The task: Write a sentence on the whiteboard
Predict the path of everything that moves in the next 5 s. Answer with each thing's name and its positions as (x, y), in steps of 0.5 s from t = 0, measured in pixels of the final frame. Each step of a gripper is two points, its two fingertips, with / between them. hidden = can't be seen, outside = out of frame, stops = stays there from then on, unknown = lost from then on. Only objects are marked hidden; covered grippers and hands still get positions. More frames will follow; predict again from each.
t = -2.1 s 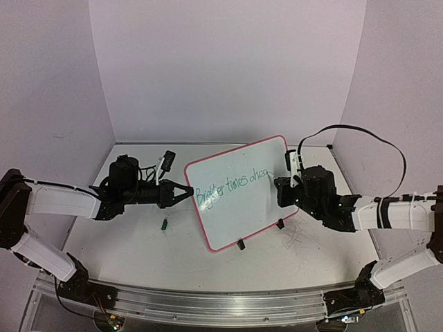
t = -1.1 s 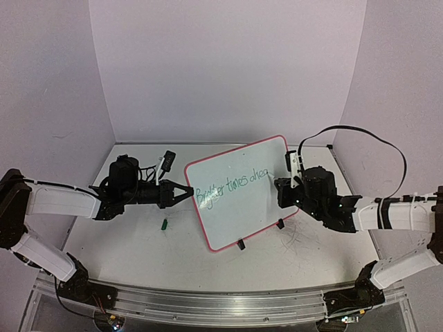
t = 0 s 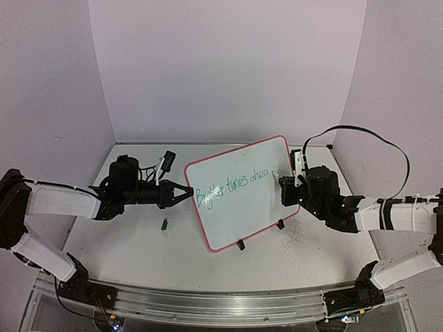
robot's right gripper: (281, 180)/(283, 179) (280, 176)/(282, 176) (277, 177)/(279, 177) (278, 181)/(280, 181) (280, 182)/(282, 182) (278, 177)/(280, 176) (276, 171)/(278, 170) (278, 173)/(280, 172) (280, 180)/(282, 180) stops

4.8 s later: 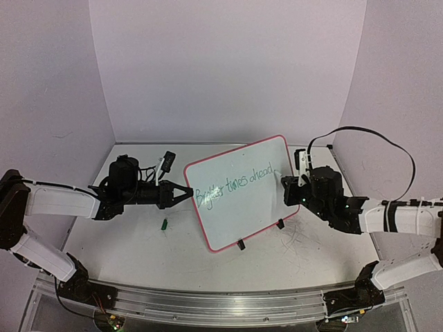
white marker pen: (284, 181) (283, 182) (291, 171) (302, 163) (300, 162) (289, 168) (284, 172) (284, 171) (284, 171) (272, 163) (238, 182)
green marker cap: (164, 224) (164, 224) (164, 224) (164, 224) (164, 224) (164, 224) hidden hidden hidden hidden (168, 167)
robot's left gripper: (191, 192)/(191, 192) (191, 191)/(191, 192) (191, 192)/(191, 192) (184, 178)/(190, 182) (144, 174)/(157, 172) (147, 222)/(160, 220) (161, 226)/(170, 226) (161, 225)/(169, 226) (162, 223)/(165, 224) (145, 192)/(148, 192) (163, 167)/(165, 169)
robot's right gripper: (283, 179)/(285, 179) (283, 181)/(285, 181) (283, 180)/(285, 179) (303, 161)/(305, 161) (302, 161)/(304, 161) (288, 168)/(290, 167) (283, 173)/(284, 173) (284, 172)/(286, 172) (283, 173)/(285, 172) (274, 165)/(275, 163) (238, 184)/(239, 183)

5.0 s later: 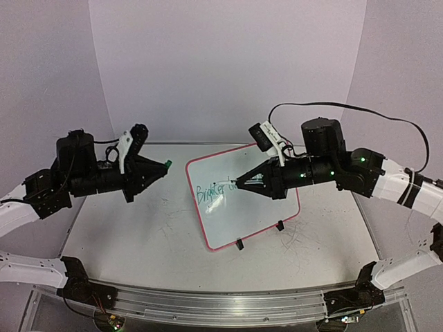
white marker pen: (239, 182) (219, 183) (215, 185) (214, 185) (213, 186) (215, 188) (215, 189) (212, 196) (209, 204) (208, 211) (238, 186)
green marker cap: (167, 165) (186, 190) (185, 193) (185, 194) (186, 195) (186, 195) (186, 195) hidden hidden hidden (226, 178)
robot's left gripper: (163, 167)/(165, 169) (183, 189)/(184, 192) (182, 192)/(183, 196) (182, 193)/(183, 197) (183, 194)/(184, 198) (182, 193)/(183, 197) (183, 194)/(184, 198) (181, 198)/(182, 202) (187, 207)/(187, 210) (191, 214)/(192, 218) (197, 202)/(202, 220)
robot's right gripper: (238, 184)/(239, 183) (219, 185)/(220, 184) (213, 187)/(214, 186) (211, 188)/(212, 188) (212, 188)/(213, 188) (214, 190)/(215, 190) (214, 191)/(215, 190) (209, 195)/(210, 195) (202, 206)/(204, 205) (204, 214)/(206, 214) (214, 208)/(215, 208)

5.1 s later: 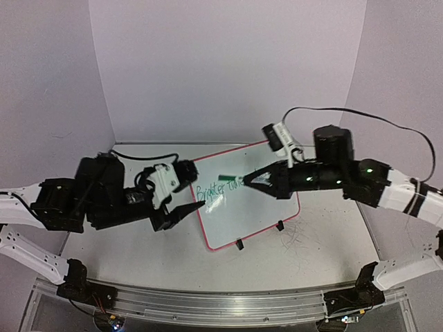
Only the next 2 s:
white marker pen: (245, 180) (334, 179) (323, 207) (313, 216) (303, 220)
green marker cap: (226, 178) (327, 174) (314, 203) (309, 218) (306, 230)
robot's left gripper: (191, 178)/(203, 205) (159, 140)/(183, 151) (150, 144)/(177, 151) (127, 111)/(156, 111) (104, 81)/(132, 75)
robot's right gripper: (244, 182)/(245, 181) (330, 184)/(332, 184) (317, 209)/(321, 211) (318, 190)/(334, 198) (403, 88)/(422, 103)

